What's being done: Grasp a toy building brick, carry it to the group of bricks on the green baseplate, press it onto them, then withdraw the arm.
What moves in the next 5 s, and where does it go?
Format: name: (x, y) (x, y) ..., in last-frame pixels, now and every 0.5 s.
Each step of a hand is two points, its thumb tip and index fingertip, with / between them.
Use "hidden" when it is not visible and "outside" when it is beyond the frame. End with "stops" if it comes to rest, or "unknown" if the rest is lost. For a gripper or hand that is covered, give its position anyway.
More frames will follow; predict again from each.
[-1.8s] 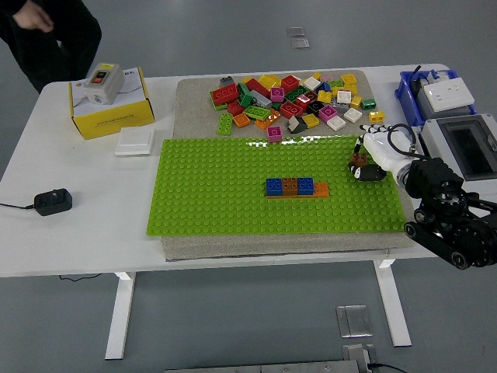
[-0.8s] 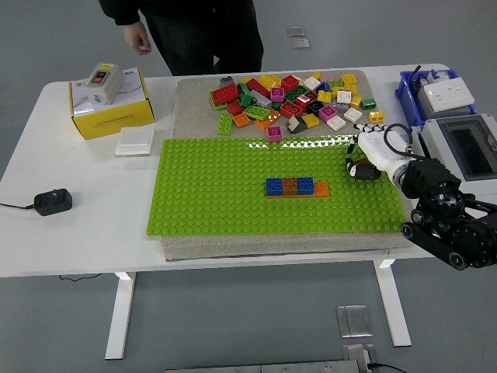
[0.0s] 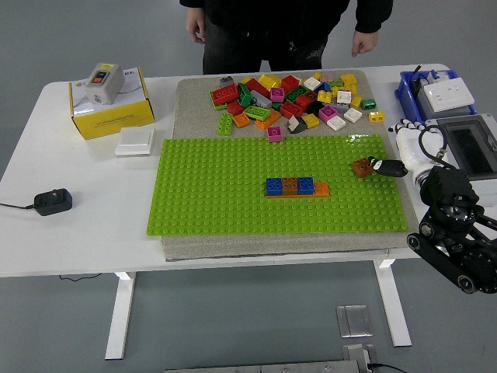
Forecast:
white and black robot hand: (370, 159)/(388, 130) (352, 170)/(364, 134) (363, 176)/(364, 142) (363, 176)/(359, 150) (363, 177)/(358, 157) (361, 177)/(358, 159) (359, 175)/(356, 156) (357, 176)/(354, 155) (356, 178)/(352, 155) (355, 178)/(353, 158) (355, 178)/(355, 161)
human hand on the left: (203, 37)/(200, 43) (206, 51)/(202, 57) (205, 54)/(200, 60) stops
human hand on the right: (354, 55)/(360, 53) (342, 58)/(348, 55) (339, 51)/(346, 50) (337, 49)/(344, 48) (334, 49)/(341, 48) stops

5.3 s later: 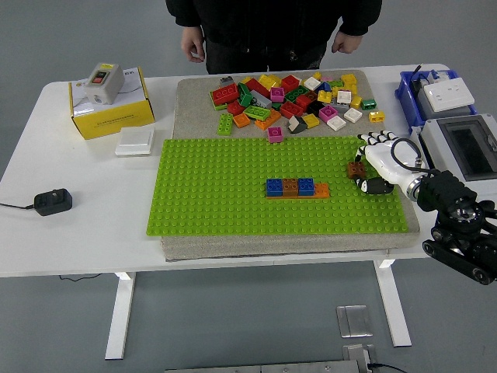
brown toy brick: (356, 170) (356, 169) (355, 164) (346, 158) (328, 173) (324, 182) (322, 185) (321, 185) stops
white and black robot hand: (356, 177)/(356, 161) (356, 176)/(358, 161) (355, 171)/(357, 155) (345, 165)/(349, 148) (328, 181)/(331, 164) (323, 189)/(326, 172) (320, 191)/(323, 174) (318, 192)/(321, 175) (317, 193)/(320, 175) stops
human hand on the left: (203, 57)/(198, 62) (202, 56)/(197, 61) (200, 57)/(196, 62) (175, 55)/(171, 61) (173, 62)/(169, 67) (183, 64)/(179, 69) (191, 62)/(186, 68) stops
human hand on the right: (332, 52)/(339, 51) (332, 52)/(339, 51) (332, 53)/(338, 52) (308, 54)/(315, 54) (300, 49)/(307, 49) (311, 51)/(318, 50) (319, 56)/(326, 54) stops

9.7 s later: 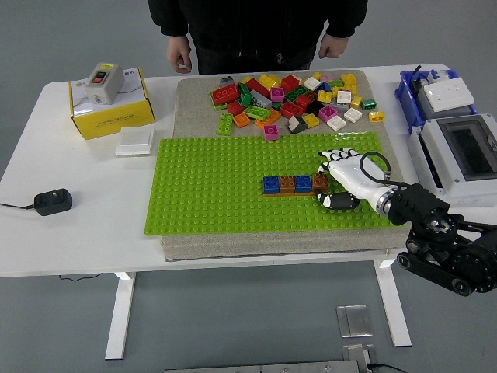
white and black robot hand: (317, 191)/(320, 173) (317, 191)/(319, 173) (316, 191)/(318, 173) (316, 191)/(314, 172) (314, 192)/(311, 172) (313, 187)/(309, 168) (312, 178)/(310, 158) (312, 188)/(315, 164) (313, 197)/(320, 171) (312, 199)/(319, 173) (311, 202)/(319, 175)

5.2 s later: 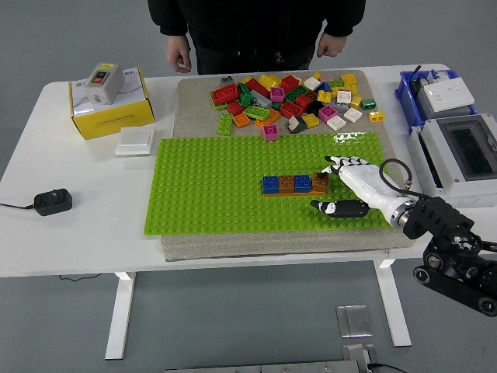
white and black robot hand: (311, 203)/(320, 176) (307, 204)/(316, 178) (306, 205)/(314, 179) (304, 209)/(311, 180) (304, 212)/(311, 181) (306, 186)/(314, 160) (325, 152)/(334, 129) (365, 127)/(376, 111) (385, 109)/(393, 97) (370, 109)/(377, 97) (374, 105)/(380, 92)
human hand on the left: (189, 66)/(185, 72) (189, 66)/(184, 72) (185, 53)/(180, 59) (130, 19)/(125, 19) outside outside outside outside outside outside outside
human hand on the right: (318, 56)/(325, 54) (318, 56)/(325, 54) (316, 54)/(323, 54) (252, 52)/(258, 54) (48, 75)/(54, 77) outside outside outside outside outside outside

